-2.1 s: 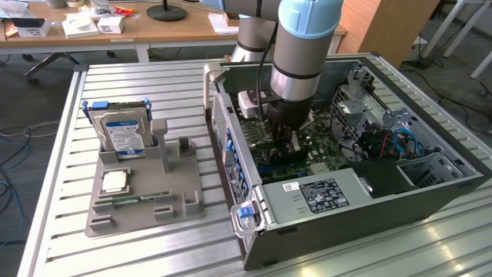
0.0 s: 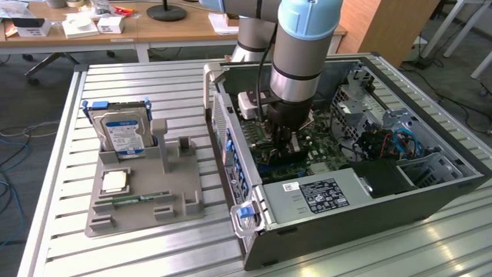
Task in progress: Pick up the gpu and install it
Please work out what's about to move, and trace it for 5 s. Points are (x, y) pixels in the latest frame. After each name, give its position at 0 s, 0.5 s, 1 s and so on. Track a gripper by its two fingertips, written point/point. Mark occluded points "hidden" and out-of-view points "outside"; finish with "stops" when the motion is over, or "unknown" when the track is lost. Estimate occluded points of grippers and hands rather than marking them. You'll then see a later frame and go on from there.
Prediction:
robot gripper: (281, 155)/(279, 151) (281, 156)/(279, 151) (281, 156)/(279, 151) (281, 156)/(279, 151) (281, 158)/(279, 150) (281, 160)/(278, 148) (281, 160)/(278, 147) (281, 158)/(278, 146) (281, 155)/(278, 143) (281, 152)/(278, 141) (281, 148)/(278, 136)

